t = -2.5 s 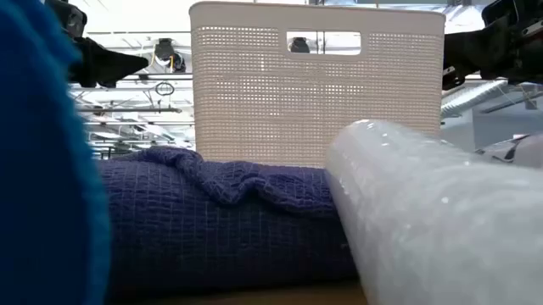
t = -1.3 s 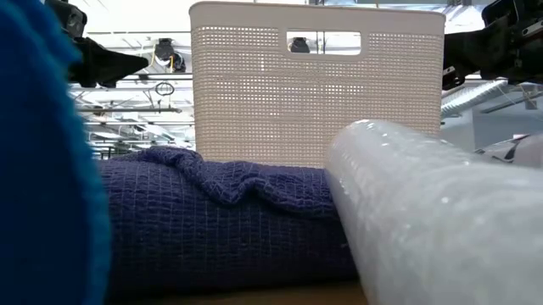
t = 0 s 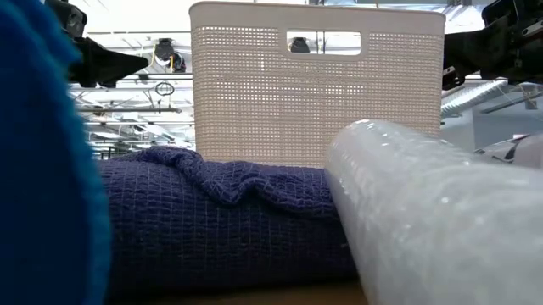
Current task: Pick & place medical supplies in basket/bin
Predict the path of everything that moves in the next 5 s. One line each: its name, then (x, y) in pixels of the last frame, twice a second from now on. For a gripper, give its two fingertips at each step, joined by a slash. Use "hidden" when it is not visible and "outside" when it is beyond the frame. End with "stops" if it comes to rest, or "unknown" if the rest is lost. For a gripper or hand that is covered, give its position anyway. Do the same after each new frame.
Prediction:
robot's left gripper: (148, 62)/(147, 61) (143, 41)/(142, 40) (135, 32)/(135, 32) (138, 25)/(138, 25) outside (167, 42)/(156, 28) (172, 89)/(156, 50) (177, 139)/(160, 124) (191, 156)/(182, 145) (188, 201)/(179, 206) (187, 209)/(179, 217)
robot's right gripper: (435, 68)/(435, 68) (436, 61)/(436, 61) (438, 44)/(438, 44) (436, 47)/(436, 47) (426, 61)/(426, 61) (426, 61)/(426, 61) (426, 63)/(426, 63) (425, 67)/(425, 67) (425, 69)/(425, 69) stops

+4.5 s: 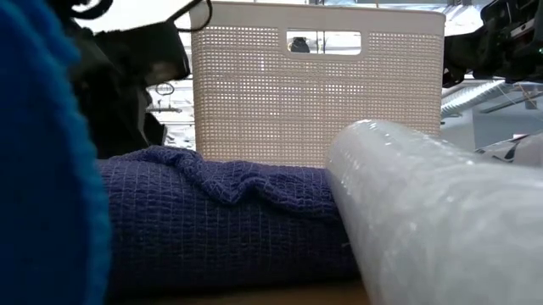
orange pill bottle: hidden hidden hidden (185, 121) (172, 34) hidden hidden hidden (168, 1) (242, 1) (268, 15)
robot's left gripper: (188, 201)/(179, 206) (187, 209)/(179, 217) (182, 215)/(174, 219) (190, 141)/(174, 128) (182, 37)/(164, 9) (177, 2)/outside outside outside (186, 4)/outside (238, 12)/(241, 1) (279, 3)/outside

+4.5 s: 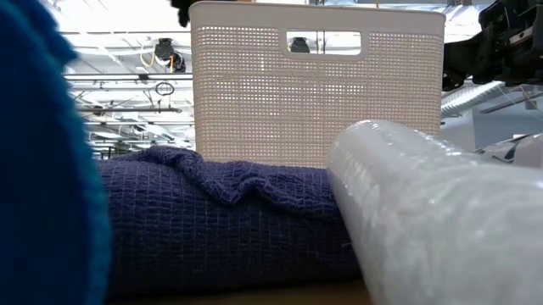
orange pill bottle: (242, 1) (268, 15) (293, 30) hidden hidden hidden hidden hidden hidden hidden hidden
robot's left gripper: (238, 12)/(241, 1) (279, 3)/outside (309, 25)/(312, 17) (312, 80)/(312, 74) (312, 116)/(311, 112) (316, 135)/(316, 132) (315, 158)/(316, 156) (317, 180)/(317, 181) (307, 198)/(307, 200) (303, 207)/(303, 208) (304, 207)/(303, 210)

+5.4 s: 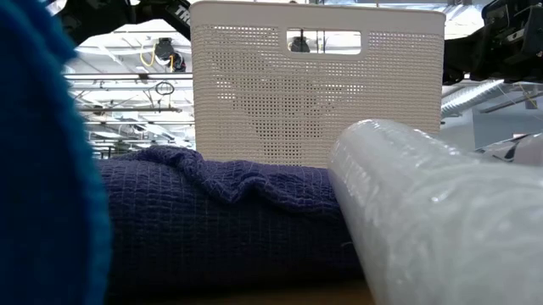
robot's left gripper: (303, 197)/(301, 198) (311, 145)/(307, 142) (283, 80)/(278, 74) (230, 26)/(229, 25) outside outside (170, 42)/(170, 42) (161, 77)/(161, 77) (162, 82)/(162, 81) (162, 94)/(161, 93) (161, 100)/(161, 99)
robot's right gripper: (422, 73)/(422, 73) (422, 73)/(422, 73) (422, 74)/(422, 74) (422, 74)/(422, 74) (422, 72)/(422, 72) (422, 71)/(422, 71) (422, 72)/(422, 72) (422, 72)/(422, 72) (422, 73)/(422, 73) (451, 22)/(451, 22) outside

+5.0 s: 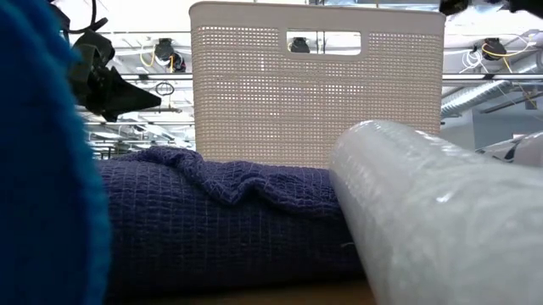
red bottle with white cap: (536, 158) (536, 158) (536, 158) (536, 158) (536, 158) (536, 158) (536, 158) (538, 160) (532, 116) (527, 38) hidden
robot's left gripper: (161, 100)/(161, 99) (161, 99)/(161, 99) (161, 101)/(161, 99) (161, 101)/(161, 99) (160, 106)/(160, 105) (159, 111)/(159, 109) stops
robot's right gripper: outside outside outside outside/(504, 33) outside/(477, 114) outside/(520, 169) outside/(531, 223) outside outside outside/(534, 64) outside

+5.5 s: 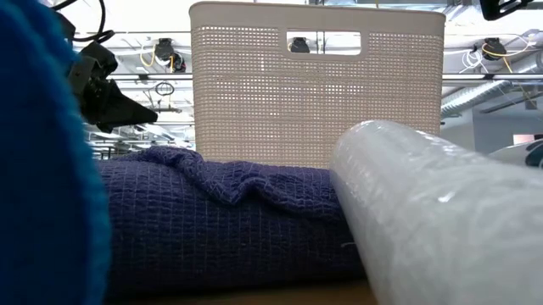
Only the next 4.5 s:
robot's right gripper: outside outside outside outside outside (298, 76)/(297, 76) (301, 108)/(294, 106) (310, 134)/(305, 133) (319, 187)/(313, 184) (322, 194)/(315, 191)

